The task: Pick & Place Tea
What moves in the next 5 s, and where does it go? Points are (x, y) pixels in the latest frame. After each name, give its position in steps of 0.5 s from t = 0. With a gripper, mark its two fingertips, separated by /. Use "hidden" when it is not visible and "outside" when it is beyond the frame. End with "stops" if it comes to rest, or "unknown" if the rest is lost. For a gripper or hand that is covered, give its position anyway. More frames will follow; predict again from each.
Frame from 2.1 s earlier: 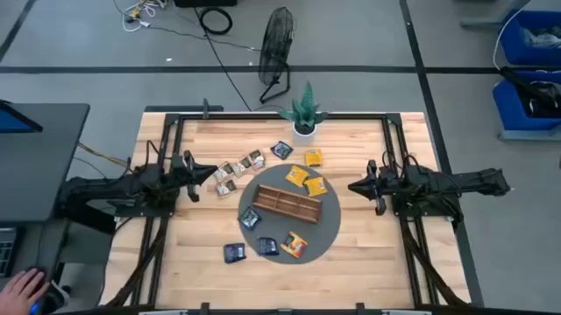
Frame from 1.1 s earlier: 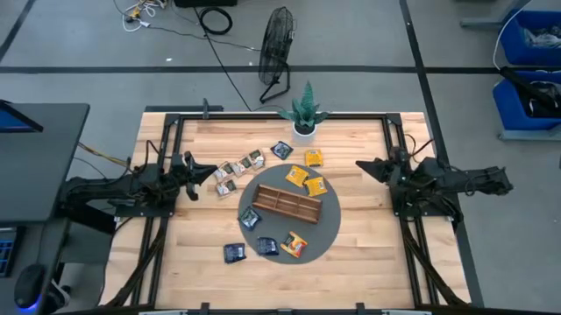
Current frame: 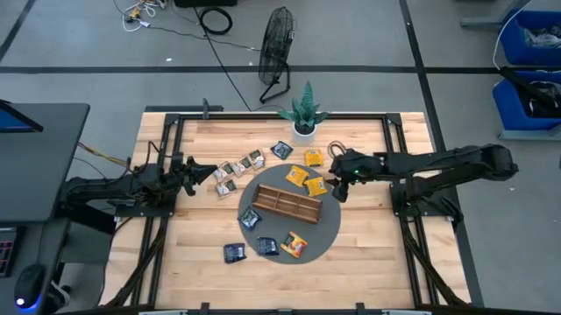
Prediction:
yellow tea packet: (316, 186) (316, 186) (316, 186) (314, 186) (309, 179) (294, 171) (280, 162) (271, 177) stops
robot's left gripper: (218, 168)/(218, 168) (218, 168)/(218, 168) (218, 168)/(218, 168) (218, 168)/(218, 168) (216, 165)/(216, 166) (211, 157)/(211, 157) (221, 161)/(219, 159) (235, 154)/(235, 162) (253, 159)/(253, 169) (253, 165)/(252, 177) (262, 169)/(261, 179)
robot's right gripper: (325, 182)/(328, 173) (320, 186)/(322, 175) (318, 188)/(320, 177) (319, 186)/(320, 181) (314, 176)/(314, 176) (296, 167)/(296, 167) (285, 158)/(285, 158) (273, 176)/(273, 176) (275, 183)/(275, 183) (273, 180)/(273, 180) (273, 179)/(273, 179)

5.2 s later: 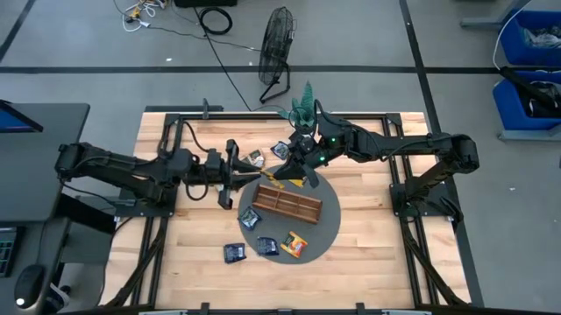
yellow tea packet: (273, 179) (273, 180) (273, 183) (273, 182) (274, 179) (275, 179) (276, 179) (284, 181) (300, 185) (310, 193) (311, 197)
robot's left gripper: (261, 170)/(261, 174) (261, 173)/(261, 173) (262, 177)/(262, 177) (263, 182)/(263, 182) (263, 171)/(263, 171) (263, 171)/(263, 171) (263, 171)/(263, 172) (261, 162)/(260, 168) (249, 152)/(250, 159) (247, 151)/(248, 157) (247, 149)/(248, 155)
robot's right gripper: (273, 179)/(273, 179) (273, 179)/(272, 178) (275, 180)/(274, 174) (289, 165)/(289, 153) (280, 174)/(281, 160) (277, 177)/(278, 165) (277, 172)/(277, 172) (288, 169)/(288, 169) (306, 177)/(306, 177) (317, 191)/(317, 191) (318, 193)/(318, 193)

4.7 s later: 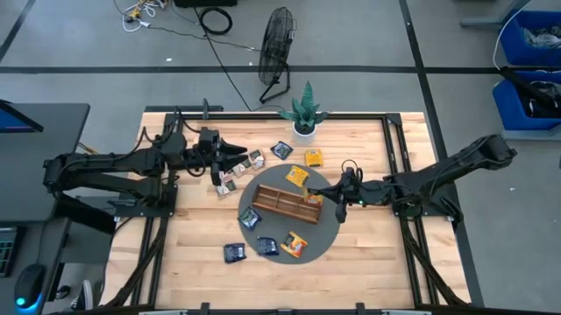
robot's right gripper: (319, 192)/(319, 192) (316, 195)/(316, 195) (315, 198)/(315, 198) (316, 199)/(317, 198) (314, 200)/(316, 196) (310, 195)/(312, 189) (311, 196)/(313, 191) (310, 200)/(310, 196) (310, 198)/(310, 198) (311, 201)/(311, 201) (317, 201)/(317, 201)

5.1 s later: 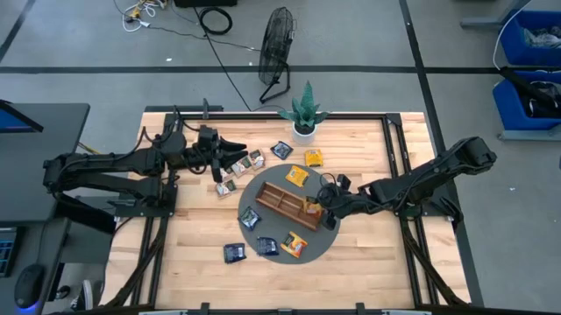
robot's right gripper: (316, 199)/(316, 199) (316, 199)/(316, 199) (318, 202)/(318, 202) (316, 206)/(316, 206) (318, 208)/(320, 203) (320, 187)/(323, 179) (324, 174)/(326, 165) (317, 171)/(319, 158) (318, 167)/(319, 156) (320, 174)/(321, 164) (321, 169)/(321, 169)

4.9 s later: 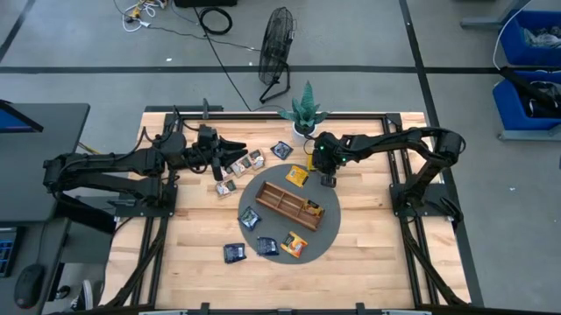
yellow tea packet: (315, 162) (319, 162) (303, 167) (293, 170) (286, 173) (279, 176) stops
robot's left gripper: (246, 146)/(248, 151) (246, 146)/(248, 151) (246, 146)/(248, 151) (254, 160)/(254, 166) (266, 172)/(265, 178) (268, 173)/(266, 179) stops
robot's right gripper: (321, 170)/(321, 169) (324, 166)/(324, 166) (312, 169)/(312, 169) (298, 170)/(298, 170) (293, 177)/(293, 177) (290, 178)/(290, 178) (285, 177)/(285, 177) (284, 176)/(283, 175) (292, 160)/(291, 155) (286, 167)/(288, 158) (282, 170)/(284, 161)

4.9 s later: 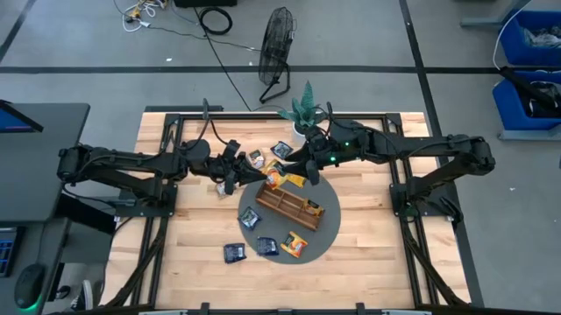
yellow tea packet: (274, 175) (274, 175) (275, 172) (299, 188) (308, 198) (308, 203) (308, 207) stops
robot's left gripper: (267, 176)/(266, 177) (267, 176)/(267, 177) (267, 172)/(267, 173) (267, 163)/(267, 167) (266, 157)/(267, 161) stops
robot's right gripper: (282, 170)/(285, 161) (283, 171)/(284, 167) (286, 172)/(286, 172) (306, 187)/(306, 187) (315, 197)/(315, 197) (315, 207)/(315, 207) (315, 209)/(315, 209) (314, 209)/(314, 209) (314, 212)/(316, 207) (308, 214)/(310, 208) (309, 211)/(311, 206)

